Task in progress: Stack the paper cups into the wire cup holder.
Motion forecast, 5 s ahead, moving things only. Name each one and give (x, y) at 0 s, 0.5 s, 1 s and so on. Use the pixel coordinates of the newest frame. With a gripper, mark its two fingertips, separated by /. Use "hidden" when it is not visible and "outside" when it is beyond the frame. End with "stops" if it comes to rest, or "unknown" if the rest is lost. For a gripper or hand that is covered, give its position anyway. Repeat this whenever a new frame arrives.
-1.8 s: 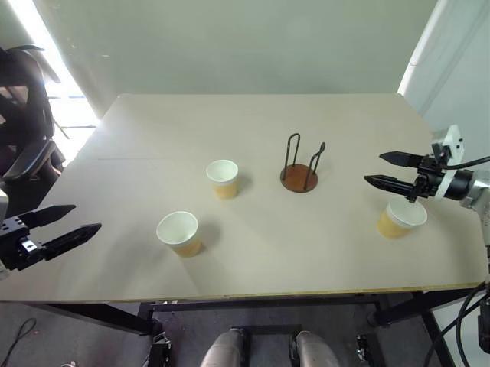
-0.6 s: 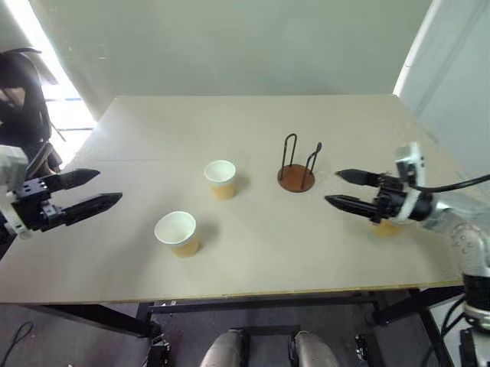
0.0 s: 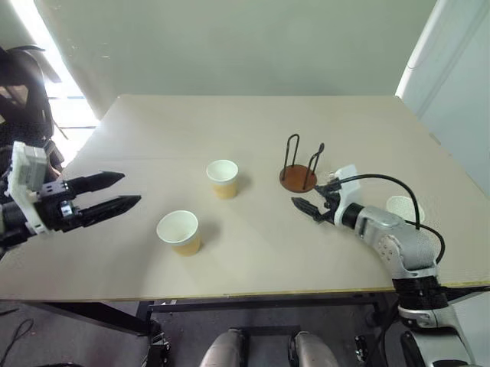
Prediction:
wire cup holder with wooden base: (300, 167) (300, 167) (301, 167) (301, 168) (298, 184) (286, 217) (279, 230) stops
left gripper: (125, 175)/(142, 197) (151, 170)/(169, 192) (161, 168)/(180, 191) (159, 170)/(179, 193) (158, 169)/(177, 191) (164, 164)/(181, 188) (167, 162)/(184, 185) (167, 163)/(184, 186) (167, 163)/(184, 186) (171, 162)/(188, 186) (183, 156)/(197, 181)
right gripper: (314, 187)/(291, 198) (308, 179)/(290, 190) (301, 170)/(289, 180) (300, 168)/(295, 174) (300, 187)/(297, 191) (291, 219)/(288, 223) (286, 230)/(281, 239) (288, 227)/(279, 244) (290, 224)/(277, 250) (303, 228)/(293, 259) (339, 216)/(333, 250)

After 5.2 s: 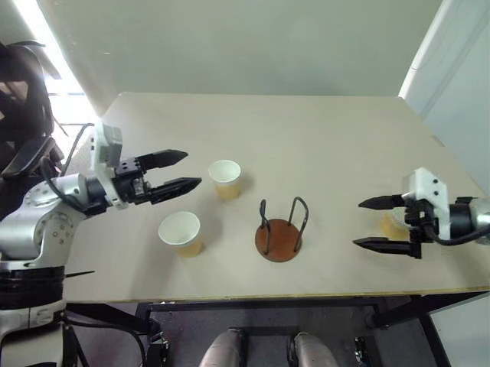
yellow and white paper cup: (403, 220) (405, 221) (406, 221) (405, 221) (399, 211) (384, 188) (362, 167) (287, 161) (289, 180) (288, 196) (290, 199)
left gripper: (188, 154)/(202, 179) (190, 156)/(204, 181) (191, 156)/(204, 181) (188, 154)/(202, 179) (190, 162)/(202, 189) (196, 175)/(202, 209) (198, 202)/(197, 241) (189, 203)/(193, 237) (185, 203)/(191, 237) stops
right gripper: (358, 206)/(352, 242) (391, 205)/(384, 238) (400, 213)/(394, 245) (400, 217)/(391, 248) (392, 211)/(381, 239) (376, 196)/(368, 211) (354, 182)/(349, 187) (282, 179)/(276, 184) (283, 197)/(277, 202) (282, 210)/(277, 216) (284, 213)/(279, 219)

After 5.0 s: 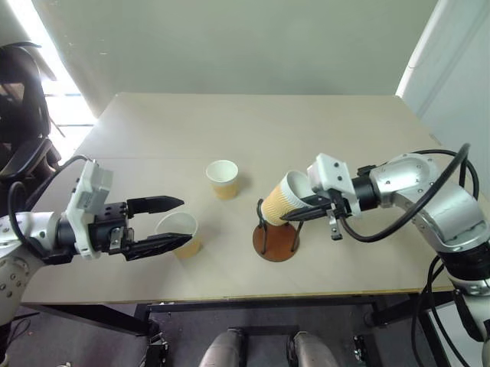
wire cup holder with wooden base: (279, 232) (279, 232) (279, 232) (279, 232) (279, 232) (279, 232) (279, 232) (280, 232) (281, 232) (287, 232) (290, 232)
yellow and white paper cup: (290, 199) (288, 208) (285, 217) (283, 225) (283, 225) (283, 225) (283, 225) (284, 224) (285, 224) (291, 225) (295, 225)
yellow and white paper cup: (179, 235) (180, 235) (180, 235) (179, 235) (178, 236) (179, 236) (180, 233) (183, 226) (186, 220) (226, 180) (276, 164)
yellow and white paper cup: (223, 180) (223, 180) (224, 180) (223, 180) (223, 180) (223, 180) (223, 179) (225, 179) (226, 178) (233, 178) (237, 177)
left gripper: (184, 203)/(192, 236) (178, 204)/(185, 239) (172, 205)/(177, 241) (169, 216)/(171, 253) (185, 216)/(184, 251) (187, 225)/(180, 259) (189, 231)/(181, 261) (188, 233)/(185, 252) (187, 234)/(190, 242) (228, 200)/(231, 205) (275, 187)/(276, 192)
right gripper: (284, 213)/(279, 219) (298, 186)/(295, 202) (312, 159)/(311, 185) (330, 131)/(328, 163) (340, 120)/(334, 153) (342, 124)/(335, 157) (344, 128)/(336, 160) (345, 127)/(337, 159) (346, 127)/(337, 159) (372, 152)/(363, 186) (396, 180)/(382, 215)

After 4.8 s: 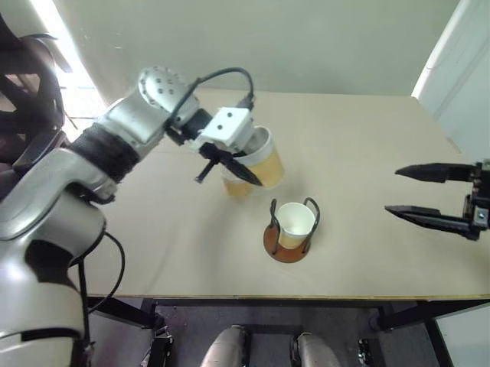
yellow and white paper cup: (260, 158) (302, 174) (299, 184) (302, 189) (305, 197) (309, 206) (299, 219) stops
yellow and white paper cup: (237, 177) (237, 177) (241, 177) (241, 177) (241, 177) (241, 177) (241, 177) (243, 178) (244, 178) (243, 177) (251, 160)
left gripper: (260, 180)/(263, 186) (298, 196)/(296, 202) (294, 206)/(291, 211) (295, 211)/(291, 216) (310, 203)/(282, 226) (320, 194)/(285, 222) (318, 163)/(290, 196) (267, 168)/(252, 191) (245, 177)/(238, 191) (243, 188)/(240, 194) (253, 175)/(254, 180)
right gripper: (394, 173)/(384, 207) (400, 192)/(381, 228) (402, 200)/(380, 234) (403, 200)/(379, 234) (401, 202)/(378, 235) (404, 200)/(381, 233) (404, 198)/(381, 232) (402, 188)/(380, 222) (400, 188)/(380, 222) (399, 193)/(380, 228) (407, 199)/(387, 232)

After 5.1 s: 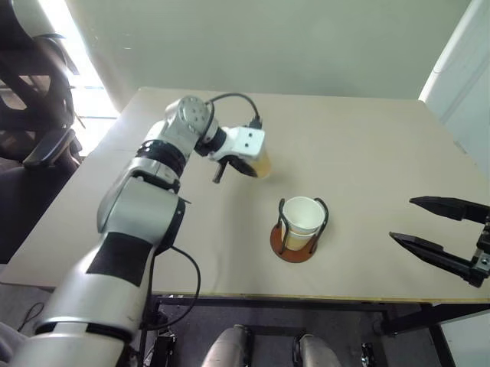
wire cup holder with wooden base: (297, 234) (297, 234) (299, 234) (300, 235) (301, 235) (301, 235) (299, 235) (298, 237) (293, 234) (287, 231) (284, 229)
yellow and white paper cup: (300, 228) (300, 228) (302, 228) (303, 229) (304, 230) (304, 231) (302, 231) (301, 232) (296, 229) (289, 227) (286, 225)
yellow and white paper cup: (302, 220) (302, 221) (304, 221) (306, 221) (306, 222) (307, 224) (305, 224) (304, 225) (298, 223) (291, 220) (287, 218)
yellow and white paper cup: (253, 157) (312, 135) (311, 158) (310, 182) (310, 198) (309, 214) (307, 217) (306, 218) (300, 216) (292, 213) (288, 211)
left gripper: (256, 172)/(257, 177) (312, 156)/(314, 161) (308, 178)/(307, 184) (303, 200)/(301, 206) (305, 208)/(297, 217) (312, 207)/(291, 221) (348, 169)/(317, 200) (259, 91)/(254, 129) (183, 104)/(196, 132) (118, 142)/(146, 156) (81, 168)/(118, 174)
right gripper: (409, 200)/(389, 233) (431, 195)/(397, 243) (437, 198)/(400, 246) (444, 201)/(403, 249) (448, 203)/(405, 252) (448, 205)/(406, 253) (444, 201)/(401, 250) (427, 182)/(394, 227) (410, 163)/(381, 200) (392, 144)/(366, 172) (381, 131)/(357, 151)

